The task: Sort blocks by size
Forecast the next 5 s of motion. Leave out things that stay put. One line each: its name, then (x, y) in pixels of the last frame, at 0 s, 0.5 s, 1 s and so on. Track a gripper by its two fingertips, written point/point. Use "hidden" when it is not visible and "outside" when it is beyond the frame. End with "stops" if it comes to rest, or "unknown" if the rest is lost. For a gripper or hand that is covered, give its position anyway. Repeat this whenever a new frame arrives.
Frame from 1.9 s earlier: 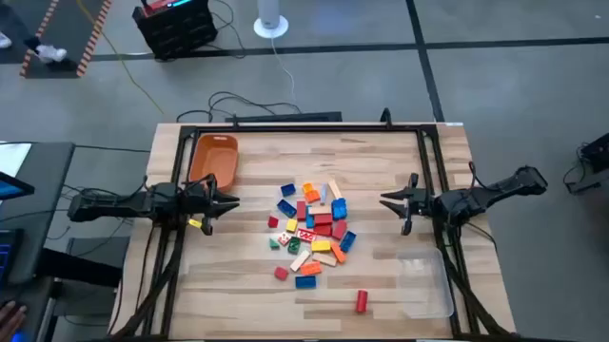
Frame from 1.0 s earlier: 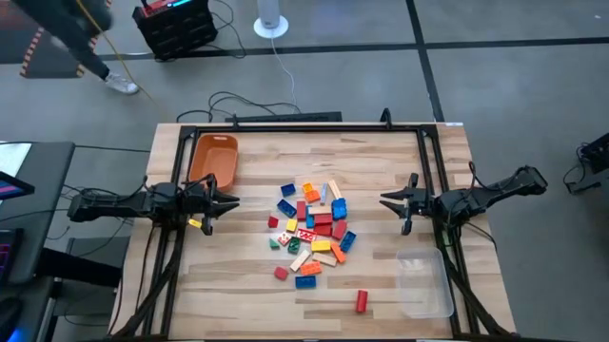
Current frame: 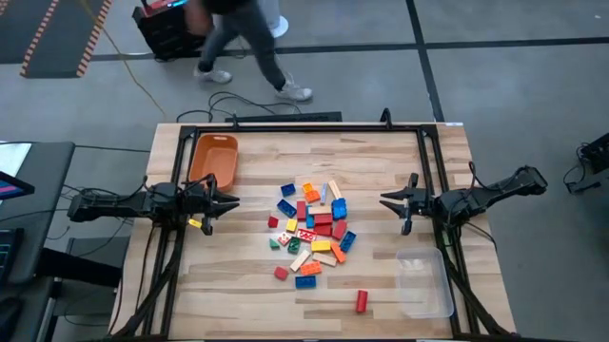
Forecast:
robot's left gripper: (240, 202)/(240, 205) (240, 202)/(240, 205) (240, 201)/(240, 204) (240, 196)/(240, 199) (255, 182)/(255, 182) (280, 181)/(282, 193) (293, 182)/(295, 196) (288, 182)/(291, 195) (286, 185)/(289, 196) (284, 185)/(285, 191) (234, 161)/(237, 168)
robot's right gripper: (379, 202)/(381, 194) (379, 202)/(381, 194) (379, 201)/(381, 194) (380, 192)/(382, 186) (381, 184)/(382, 178) (362, 202)/(364, 191) (345, 213)/(348, 199) (341, 215)/(344, 201) stops

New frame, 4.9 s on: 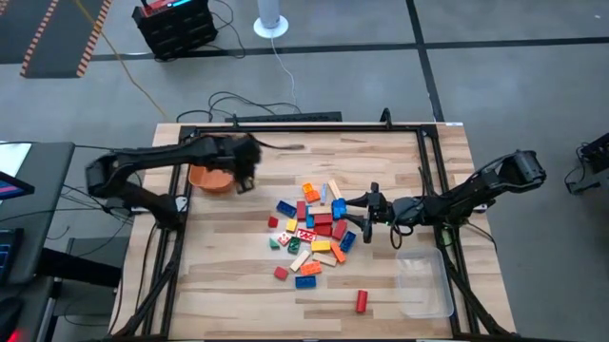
blue rectangular brick: (286, 208) (286, 208) (286, 208) hidden hidden hidden hidden hidden hidden hidden (220, 155)
robot's left gripper: (244, 163)/(247, 170) (214, 164)/(219, 172) (252, 170)/(255, 183) (282, 204)/(279, 217) (288, 204)/(284, 216) (284, 206)/(282, 212) (248, 164)/(249, 170) (210, 158)/(214, 164) (244, 162)/(249, 175) (268, 206)/(267, 221) (271, 214)/(269, 229)

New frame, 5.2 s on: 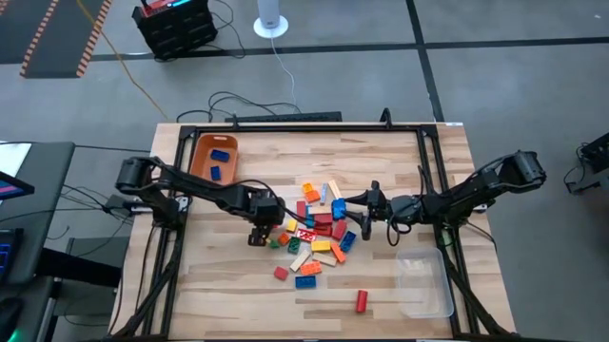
small red cube: (273, 221) (273, 221) (274, 223) (282, 207) (290, 190) (295, 177) (283, 179) hidden (251, 189) stops
robot's left gripper: (272, 216)/(270, 230) (274, 216)/(272, 228) (276, 218)/(275, 225) (294, 190)/(294, 197) (295, 178)/(295, 185) (296, 172)/(297, 179) (288, 176)/(288, 183) (259, 173)/(262, 185) (226, 156)/(232, 169) (205, 166)/(216, 172) (204, 172)/(216, 179)
robot's right gripper: (341, 212)/(344, 199) (341, 212)/(344, 199) (339, 211)/(343, 199) (331, 178)/(337, 165) (337, 159)/(342, 148) (346, 137)/(352, 127) (337, 141)/(343, 132) (335, 158)/(339, 148) (329, 184)/(331, 173) (327, 204)/(327, 193) (326, 209)/(326, 197)

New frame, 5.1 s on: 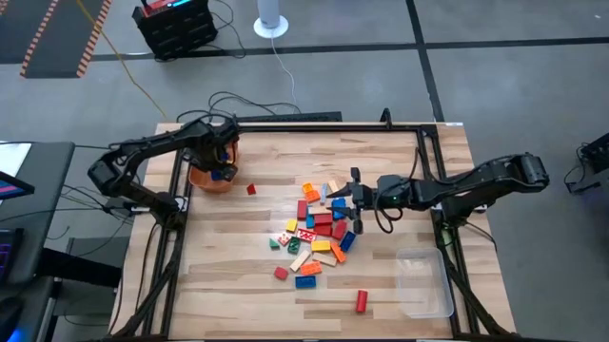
small blue curved block: (215, 173) (215, 173) hidden hidden hidden (253, 165) hidden hidden hidden hidden (287, 175)
robot's left gripper: (206, 172)/(218, 178) (208, 173)/(220, 178) (212, 173)/(223, 178) (218, 175)/(223, 178) (222, 170)/(225, 172) (255, 169)/(256, 173) (270, 181)/(271, 193) (271, 168)/(272, 181) (271, 164)/(273, 181) (270, 172)/(272, 183) (294, 176)/(294, 182)
robot's right gripper: (326, 209)/(326, 197) (326, 209)/(326, 197) (326, 209)/(326, 197) (326, 209)/(326, 197) (326, 209)/(326, 197) (316, 205)/(317, 194) (312, 198)/(313, 188) (311, 194)/(313, 183) stops

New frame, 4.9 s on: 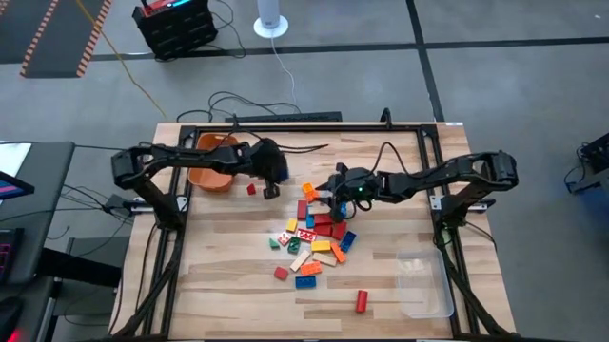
small blue curved block: (284, 175) (302, 177) (307, 177) (319, 183) (332, 190) hidden hidden hidden (422, 285) stops
robot's left gripper: (286, 173)/(287, 179) (303, 171)/(304, 178) (310, 173)/(310, 180) (314, 175)/(314, 183) (312, 174)/(313, 193) (298, 191)/(298, 209) (294, 196)/(294, 214) (281, 203)/(282, 222) (273, 204)/(274, 222) (267, 204)/(269, 222) (265, 204)/(268, 222)
robot's right gripper: (313, 196)/(315, 186) (308, 185)/(314, 174) (305, 180)/(311, 168) (306, 177)/(309, 171) (321, 186)/(324, 181) (380, 253)/(380, 248) (407, 287)/(410, 280) (401, 286)/(407, 273) (365, 302)/(356, 288) (377, 305)/(361, 293) (368, 306)/(351, 297)

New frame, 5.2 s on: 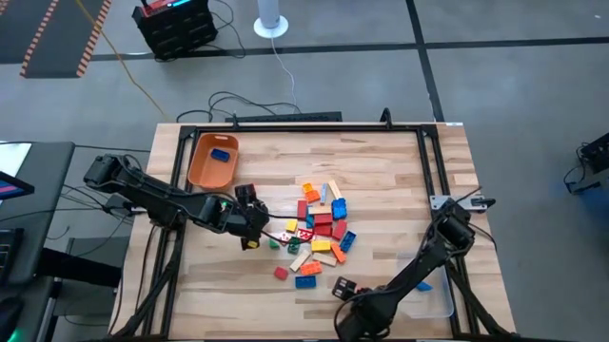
red cylinder block: (362, 301) hidden hidden (315, 226) (302, 223) (300, 222) (295, 218) (281, 201) (267, 184) hidden hidden
robot's left gripper: (263, 203)/(266, 222) (262, 203)/(264, 222) (277, 209)/(278, 229) (290, 210)/(292, 231) (296, 209)/(298, 231) (297, 210)/(299, 229) (298, 215)/(299, 223) (297, 208)/(299, 217) (273, 182)/(276, 189) (233, 149)/(238, 154) (218, 156)/(226, 164)
robot's right gripper: (369, 300)/(352, 291) (366, 300)/(357, 296) (345, 258)/(341, 249) (310, 223)/(311, 212) (299, 225)/(300, 214) (296, 225)/(297, 214) (295, 228)/(296, 214) (301, 225)/(303, 207) (329, 216)/(335, 201) (330, 236)/(336, 220) (327, 236)/(333, 219)

